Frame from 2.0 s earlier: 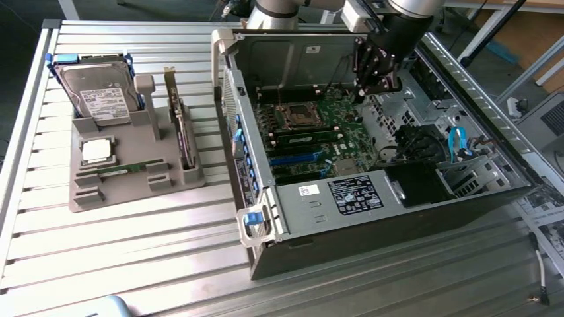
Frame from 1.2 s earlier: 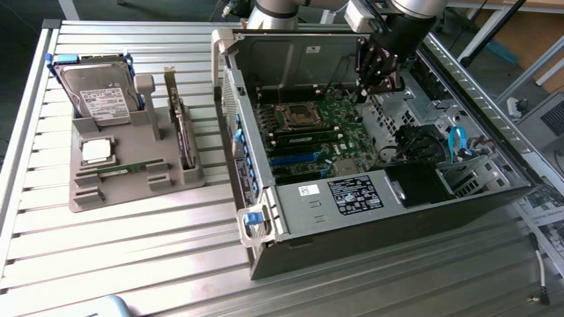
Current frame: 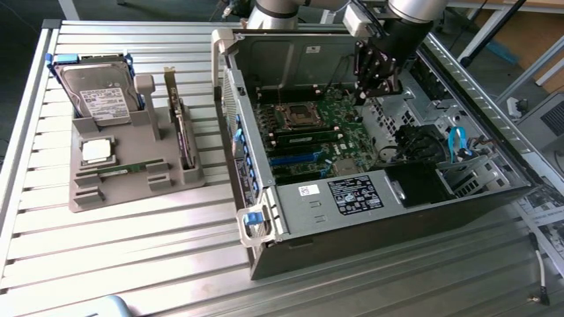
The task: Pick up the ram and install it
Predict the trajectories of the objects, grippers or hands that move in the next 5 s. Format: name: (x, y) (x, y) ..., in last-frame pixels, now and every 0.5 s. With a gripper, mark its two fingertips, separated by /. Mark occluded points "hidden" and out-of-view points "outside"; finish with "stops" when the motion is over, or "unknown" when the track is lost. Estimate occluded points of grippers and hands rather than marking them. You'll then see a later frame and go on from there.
black robot gripper: (356, 104)/(360, 106) (355, 107)/(359, 108) (353, 110)/(358, 111) (351, 113)/(355, 115) (349, 116)/(353, 118) (348, 118)/(352, 120) (347, 119)/(352, 121) (347, 119)/(352, 121) (347, 120)/(351, 122) (345, 120)/(349, 122) (342, 121)/(347, 123)

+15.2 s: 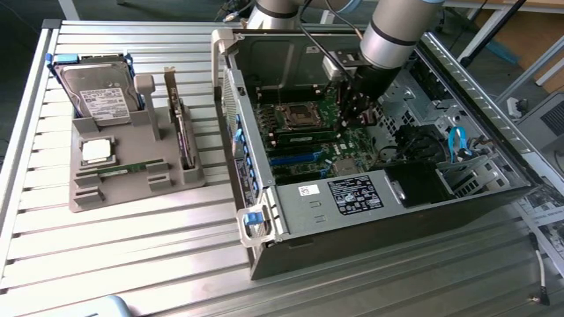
black robot gripper: (337, 129)/(341, 130) (338, 126)/(343, 127) (339, 123)/(344, 125) (339, 123)/(344, 125) (336, 123)/(341, 125) (331, 123)/(336, 125) (327, 123)/(331, 124) (322, 122)/(326, 124) (315, 123)/(319, 125) (307, 124)/(311, 125) (300, 124)/(304, 126)

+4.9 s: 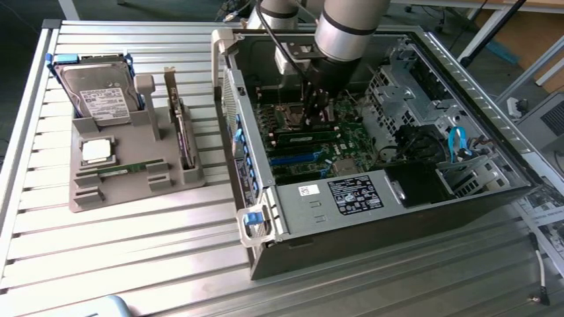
black robot gripper: (300, 124)/(305, 126) (297, 124)/(301, 126) (293, 125)/(298, 126) (291, 125)/(295, 127) (291, 126)/(295, 128) stops

